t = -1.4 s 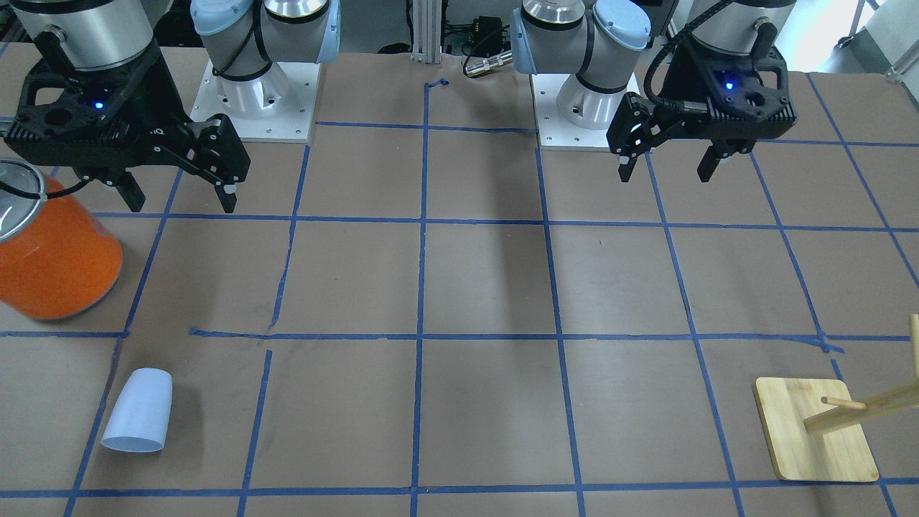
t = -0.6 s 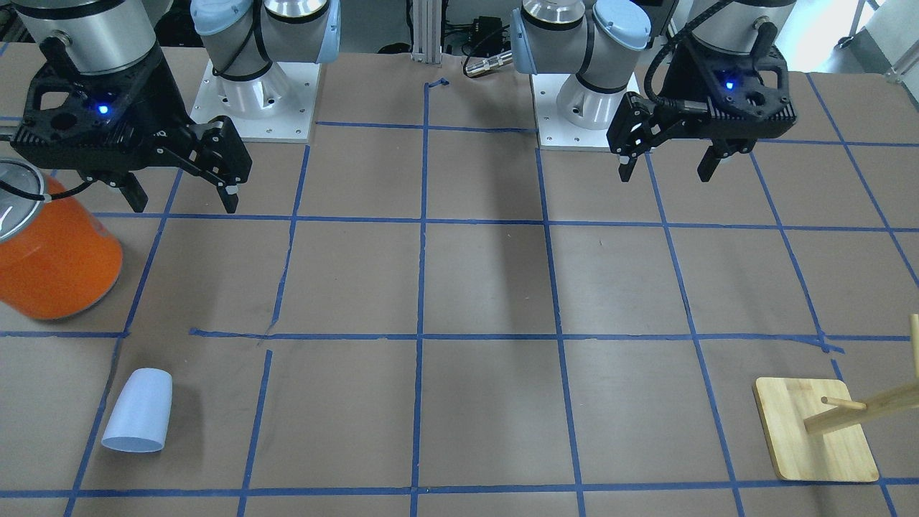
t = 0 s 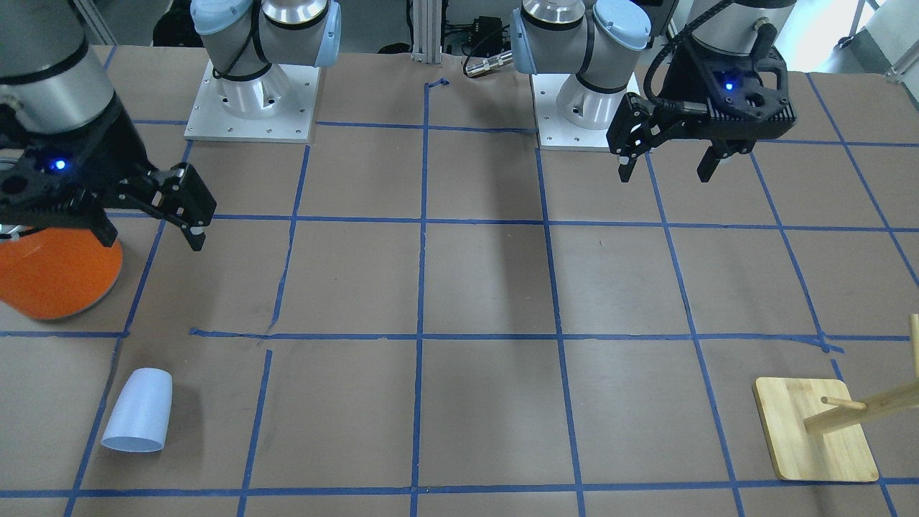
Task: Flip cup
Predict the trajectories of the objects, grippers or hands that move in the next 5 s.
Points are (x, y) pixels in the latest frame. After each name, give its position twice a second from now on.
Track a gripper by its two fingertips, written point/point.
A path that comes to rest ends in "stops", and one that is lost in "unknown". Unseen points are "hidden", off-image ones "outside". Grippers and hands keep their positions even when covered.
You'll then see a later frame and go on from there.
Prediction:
light blue cup: (139, 411) (139, 411) (139, 411) hidden hidden hidden hidden (449, 373) stops
robot's right gripper: (195, 247)/(114, 243) (147, 364)/(75, 363) (164, 427)/(101, 431) (173, 439)/(115, 443) (185, 436)/(131, 444) (307, 385)/(258, 414) (419, 354)/(400, 398) (476, 358)/(476, 398) (475, 342)/(477, 388) (458, 299)/(458, 350) (359, 227)/(335, 283)

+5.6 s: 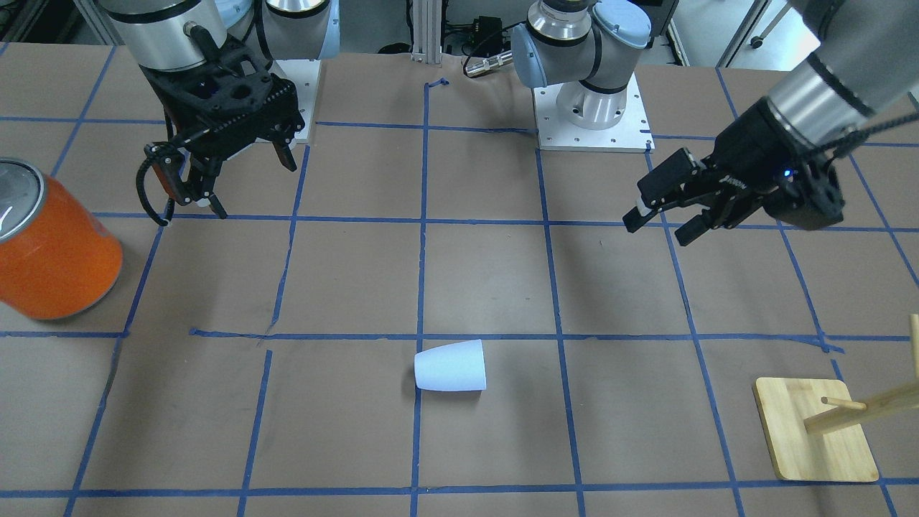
light blue cup: (451, 368) (451, 368) (451, 368) (451, 368) (451, 368) (451, 368) (465, 370) (498, 376) (531, 382) (608, 386) (660, 402)
robot's left gripper: (672, 242)/(625, 229) (597, 326)/(567, 311) (521, 348)/(496, 329) (488, 356)/(462, 340) (481, 362)/(457, 354) (469, 365)/(452, 359) (463, 366)/(453, 363) (463, 368)/(461, 367) (507, 384)/(505, 384) (607, 377)/(604, 378) (647, 402)/(643, 402)
robot's right gripper: (289, 169)/(226, 212) (278, 158)/(198, 173) (270, 158)/(191, 157) (272, 160)/(193, 159) (272, 174)/(193, 173) stops

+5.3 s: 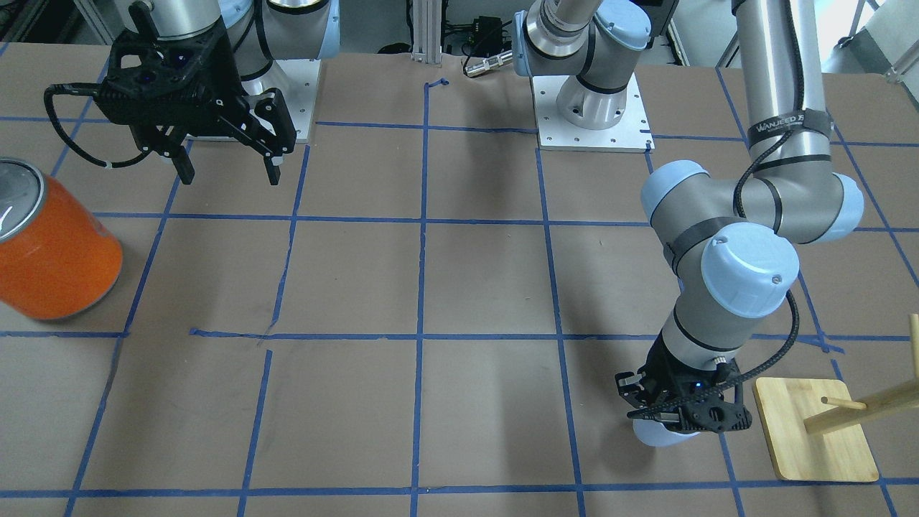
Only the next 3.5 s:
robot's left gripper: (648, 414)/(645, 414) (648, 414)/(645, 414) (649, 411)/(645, 411) (682, 387)/(633, 389) (693, 280)/(623, 282) (656, 174)/(581, 171) (671, 154)/(595, 152) (672, 155)/(597, 153)

